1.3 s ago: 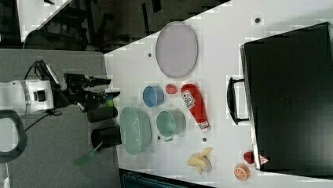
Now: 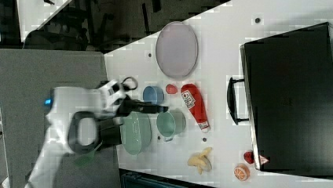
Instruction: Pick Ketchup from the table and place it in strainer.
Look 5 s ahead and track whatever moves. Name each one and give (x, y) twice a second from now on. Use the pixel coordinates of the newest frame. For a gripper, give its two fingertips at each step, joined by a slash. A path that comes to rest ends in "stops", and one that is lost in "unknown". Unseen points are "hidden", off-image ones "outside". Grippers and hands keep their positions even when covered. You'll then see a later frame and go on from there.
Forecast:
red ketchup bottle: (195, 105) (195, 105) (195, 105) (194, 105) (177, 108) (145, 106) (118, 109) (112, 122) (115, 130) (135, 130) (136, 131)
black robot gripper: (164, 107)/(168, 110) (178, 101)/(182, 103) (192, 96)/(195, 97) (199, 102)/(202, 104) (184, 106)/(187, 108) (152, 105)/(155, 106) (125, 108)/(128, 110) (119, 122)/(121, 123) (118, 131)/(120, 132) (128, 129)/(131, 130) (117, 124)/(121, 128)

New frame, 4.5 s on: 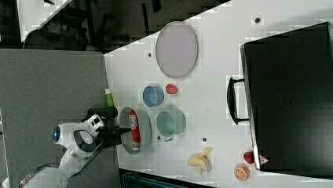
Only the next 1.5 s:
black robot gripper: (129, 129)/(131, 130) (118, 124)/(121, 128) (103, 112)/(107, 123) (91, 99)/(95, 118)

